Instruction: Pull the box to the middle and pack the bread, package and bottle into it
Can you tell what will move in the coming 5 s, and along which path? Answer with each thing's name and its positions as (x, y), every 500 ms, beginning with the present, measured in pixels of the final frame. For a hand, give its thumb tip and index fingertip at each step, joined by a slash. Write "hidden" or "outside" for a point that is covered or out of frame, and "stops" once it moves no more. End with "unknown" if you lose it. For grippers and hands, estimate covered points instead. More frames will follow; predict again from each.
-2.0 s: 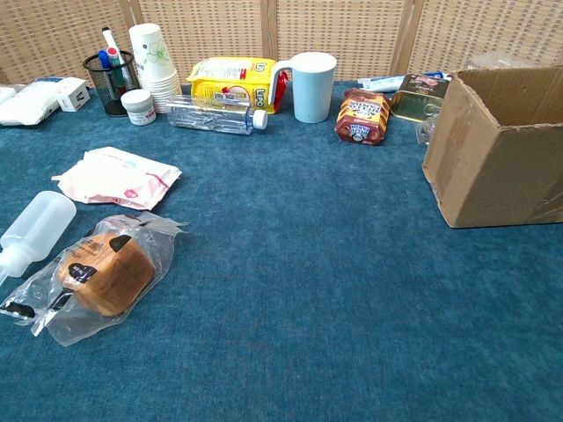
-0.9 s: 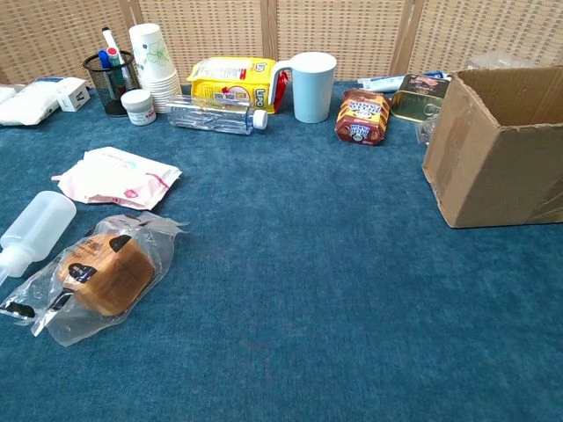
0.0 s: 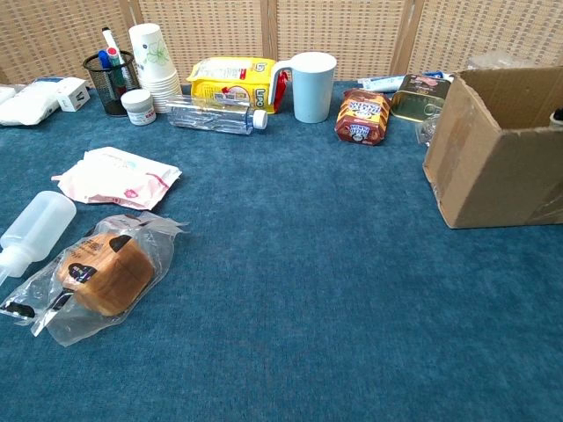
brown cardboard box: (527, 146) (528, 109) (434, 113) (336, 121) (249, 143) (243, 145) stops
bread in clear plastic bag: (100, 277) (100, 277) (100, 277) (100, 277) (91, 284) stops
right robot hand: (561, 189)/(552, 123) (517, 166)/(532, 123) (417, 178)/(422, 134) (320, 198)/(306, 165) (243, 212)/(220, 185) (262, 211)/(204, 148) (258, 181)/(194, 68) (246, 100)/(157, 6) (299, 11)/(255, 0) outside outside

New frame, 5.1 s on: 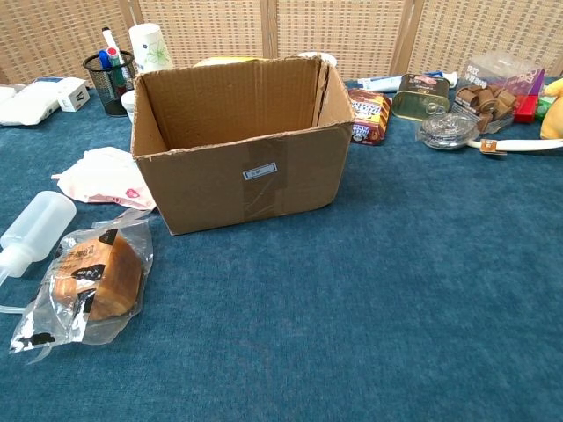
bread in clear plastic bag: (91, 284) (91, 284) (91, 284) (91, 284) (93, 282) (90, 283) (65, 253) (26, 118) (69, 23) (165, 12) (254, 37)
left robot hand: outside (0, 154)/(13, 120) (11, 188)/(48, 138) (27, 226)/(87, 168) (44, 256)/(103, 189) (59, 273)/(108, 213) (46, 244)/(93, 205) (11, 116)/(51, 77) (56, 42)/(85, 0) (152, 51)/(180, 3) (241, 77)/(270, 17)

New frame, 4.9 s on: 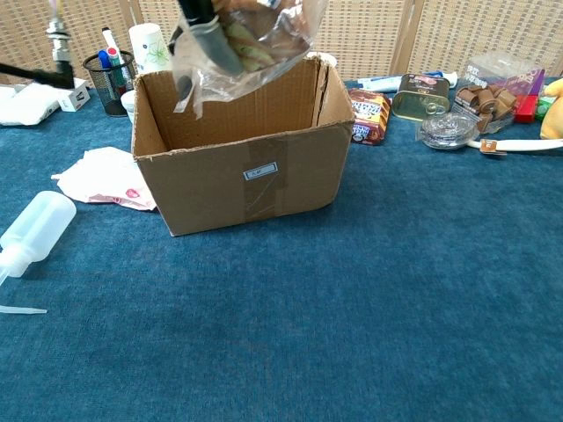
bread in clear plastic bag: (252, 33) (258, 54) (262, 158) hidden hidden hidden hidden hidden hidden hidden hidden
pink and white wipes package: (118, 178) (118, 178) (118, 178) (116, 178) (116, 178) (116, 178) (116, 178) (113, 179) (107, 179) (66, 119) (62, 36)
left robot hand: (239, 72)/(268, 13) (246, 95)/(274, 31) (233, 104)/(253, 9) (155, 80)/(132, 12) (50, 135)/(94, 54) (57, 175)/(114, 100) (97, 196)/(142, 125) (112, 203)/(146, 143) (116, 202)/(136, 150) (80, 143)/(96, 94) (82, 57)/(86, 16)

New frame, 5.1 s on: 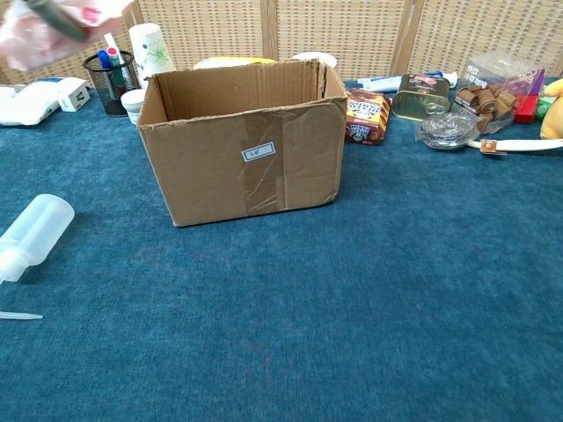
pink and white wipes package: (63, 19) (173, 34) (235, 71) (241, 134) stops
left robot hand: (85, 40)/(86, 0) (189, 49)/(185, 4) (243, 79)/(240, 20) (210, 82)/(213, 12) (131, 57)/(108, 13) (44, 36)/(32, 25) (0, 180)/(19, 129) (0, 215)/(20, 153) (4, 217)/(37, 153) (11, 224)/(56, 174) (10, 226)/(61, 190)

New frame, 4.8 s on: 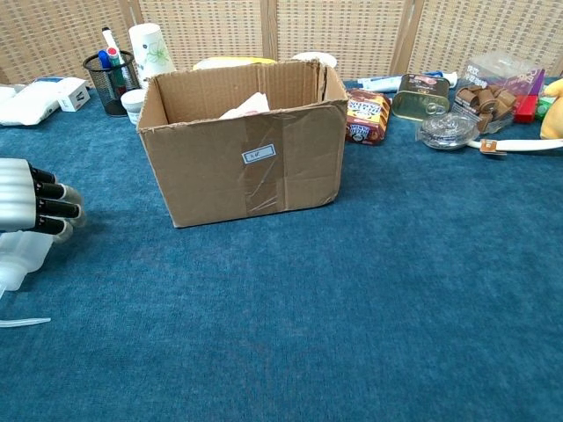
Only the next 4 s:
translucent squeeze bottle: (26, 244) (19, 234) (6, 108) (53, 24) (152, 20) (217, 69) (215, 106) (197, 118) (197, 118)
left robot hand: (13, 230)/(66, 195) (4, 220)/(55, 183) (1, 116)/(17, 71) (58, 48)/(54, 11) (160, 54)/(161, 4) (205, 91)/(223, 7) (135, 84)/(136, 4) (63, 62)/(40, 0) outside

